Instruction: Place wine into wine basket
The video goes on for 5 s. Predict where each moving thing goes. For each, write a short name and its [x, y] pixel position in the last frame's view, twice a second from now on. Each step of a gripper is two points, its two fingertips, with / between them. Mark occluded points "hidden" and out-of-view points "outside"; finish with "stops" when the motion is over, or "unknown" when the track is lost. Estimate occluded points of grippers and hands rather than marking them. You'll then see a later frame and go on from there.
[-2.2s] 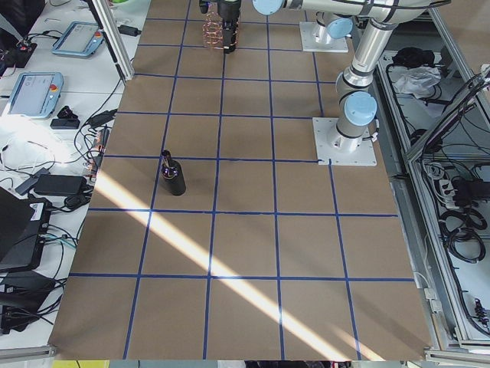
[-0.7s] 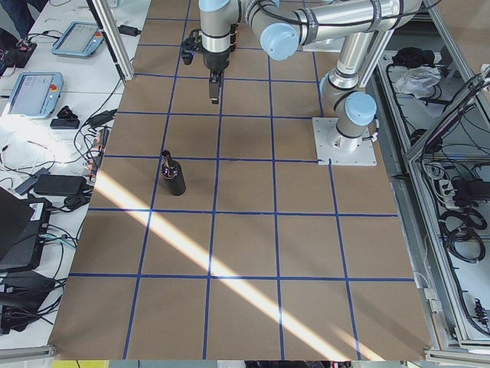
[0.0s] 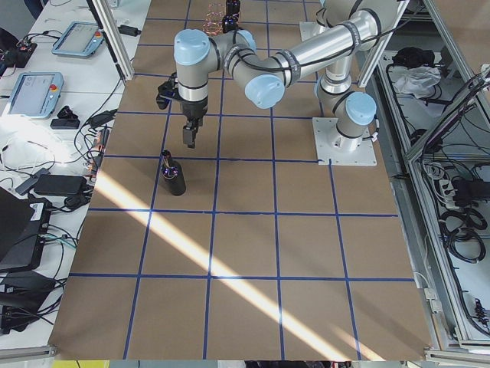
dark wine bottle: [173, 176] [173, 176] [173, 176] [173, 173] [176, 167] [193, 135] [211, 102] [223, 87] [232, 84] [240, 80] [242, 80]
robot's left gripper: [180, 154]/[188, 133] [165, 166]/[173, 145] [163, 168]/[171, 148] [163, 165]/[167, 154] [164, 156]/[167, 149] [177, 121]/[180, 115] [204, 82]/[205, 77] [234, 64]/[234, 58] [239, 64]/[239, 59] [238, 66]/[238, 61] [237, 68]/[237, 62]

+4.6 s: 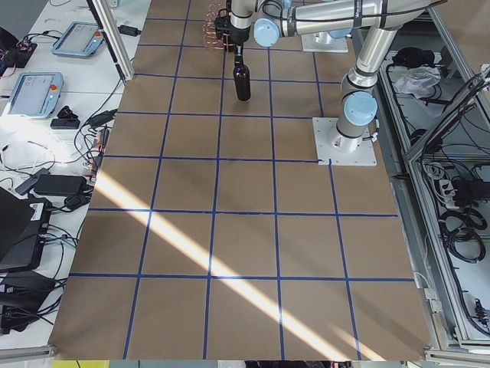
robot's left gripper: [238, 66]/[237, 61] [237, 69]/[237, 60] [230, 67]/[228, 51] [226, 66]/[223, 49] [235, 62]/[231, 45] [237, 68]/[231, 51] [238, 73]/[232, 55] [238, 73]/[232, 56] [238, 70]/[232, 54] [239, 71]/[234, 55] [239, 66]/[233, 50]
robot's right gripper: outside outside outside outside [251, 10]/outside [248, 23]/[245, 11] [246, 40]/[244, 28] [244, 55]/[242, 42] [244, 62]/[243, 50] [245, 64]/[244, 54] [246, 64]/[245, 59]

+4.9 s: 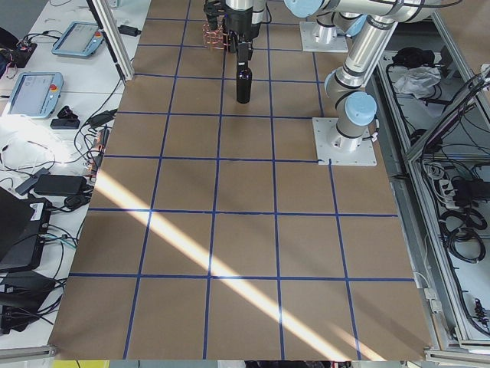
dark wine bottle: [243, 81] [244, 63] [244, 45] [246, 27] [249, 13] [252, 2] hidden hidden hidden hidden hidden
robot's left gripper: [240, 69]/[233, 53] [238, 61]/[231, 45] [238, 60]/[231, 45] [239, 58]/[233, 43] [236, 55]/[235, 40] [229, 56]/[230, 41] stops
robot's right gripper: [245, 65]/[245, 58] [246, 63]/[246, 59] [244, 38]/[244, 33] outside outside outside outside outside outside outside outside

